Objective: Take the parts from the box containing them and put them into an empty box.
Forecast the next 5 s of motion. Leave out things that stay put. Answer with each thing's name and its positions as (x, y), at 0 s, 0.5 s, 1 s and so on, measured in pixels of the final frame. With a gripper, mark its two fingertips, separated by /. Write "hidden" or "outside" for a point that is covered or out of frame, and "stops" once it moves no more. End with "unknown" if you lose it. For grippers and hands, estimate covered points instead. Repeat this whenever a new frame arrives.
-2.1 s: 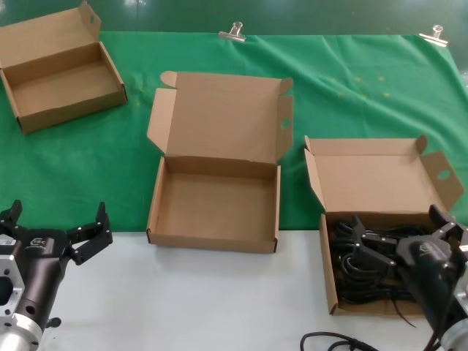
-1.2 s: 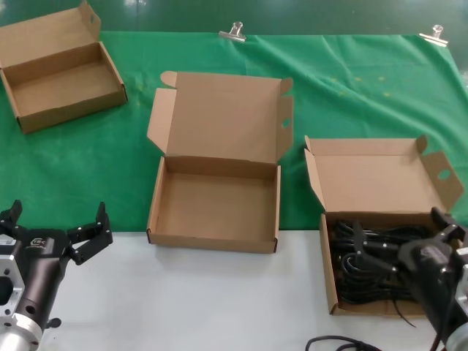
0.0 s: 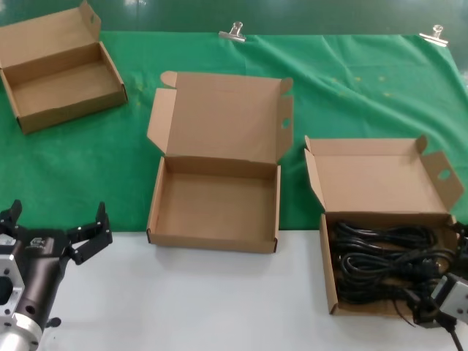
coiled black power cable: (396, 266) (396, 266) (396, 266) (396, 266) (396, 264) (395, 256) (395, 248) (393, 233) (362, 204) (280, 182) (234, 190)
robot's right gripper: (407, 284)/(448, 221) (407, 276)/(436, 211) (391, 272)/(414, 207) (390, 271)/(410, 208) (388, 268)/(406, 207) (387, 261)/(402, 211) (389, 250)/(397, 223) (388, 239)/(391, 228) (360, 196)/(363, 185) (261, 174)/(263, 162) (228, 188)/(229, 178)

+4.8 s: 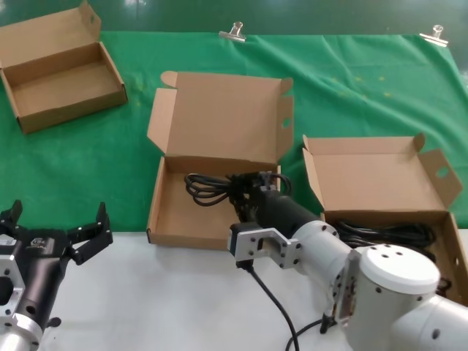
coiled black power cable: (238, 189) (229, 194) (227, 203) (226, 207) stops
robot's right gripper: (231, 184)/(232, 174) (222, 190)/(223, 179) (226, 197)/(229, 176) (239, 197)/(252, 151) (232, 198)/(263, 139) (235, 190)/(287, 133) (259, 184)/(324, 140) (298, 190)/(370, 162) (348, 210)/(423, 197) (359, 217)/(435, 206) (359, 217)/(435, 206)

